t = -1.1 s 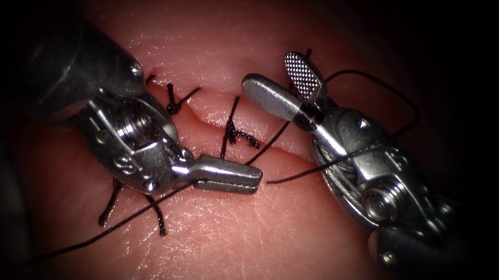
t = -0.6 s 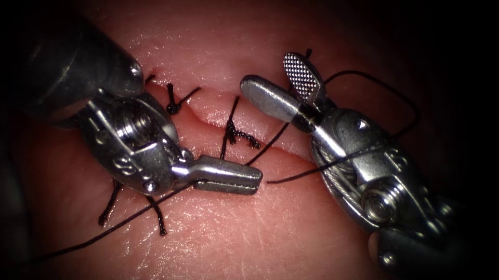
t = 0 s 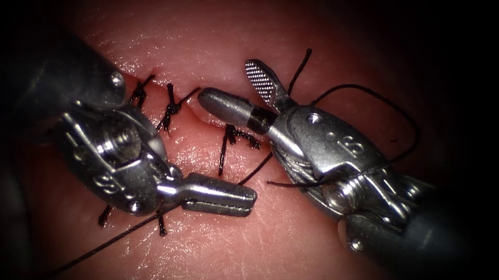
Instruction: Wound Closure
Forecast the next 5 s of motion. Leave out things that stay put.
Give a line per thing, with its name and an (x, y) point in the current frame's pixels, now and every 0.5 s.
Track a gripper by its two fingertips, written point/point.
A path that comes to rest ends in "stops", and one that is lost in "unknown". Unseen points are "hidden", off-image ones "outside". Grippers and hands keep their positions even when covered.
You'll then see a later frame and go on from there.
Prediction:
long black suture thread: (272, 153) (260, 152) (252, 158) (248, 159) (251, 161) (252, 167) (255, 161) (269, 152) (283, 144) (291, 147) (297, 152)
left gripper: (255, 196)/(249, 212) (250, 163)/(245, 180) (239, 121)/(233, 141) (253, 64)/(247, 85) (285, 16)/(279, 37) outside (301, 18)/(297, 24) (291, 62)/(287, 71) (280, 106)/(276, 119) (271, 143)/(268, 157) (268, 156)/(265, 170)
right gripper: (200, 94)/(249, 61) (197, 122)/(241, 85) (200, 128)/(242, 92) (201, 135)/(241, 98) (192, 145)/(231, 107) (179, 155)/(218, 115) (181, 150)/(222, 108) (195, 128)/(239, 85) (210, 106)/(257, 62) (240, 96)/(282, 65) (264, 99)/(301, 78)

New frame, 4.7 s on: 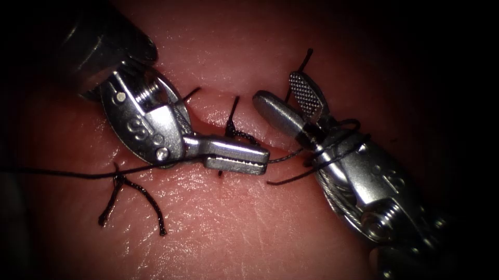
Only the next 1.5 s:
long black suture thread: (292, 152) (300, 152) (296, 145) (290, 138)
left gripper: (268, 156)/(265, 170) (268, 156)/(265, 170) (274, 145)/(271, 159) (275, 143)/(272, 158)
right gripper: (256, 95)/(294, 74) (269, 101)/(306, 81) (268, 93)/(316, 74) (278, 63)/(293, 56)

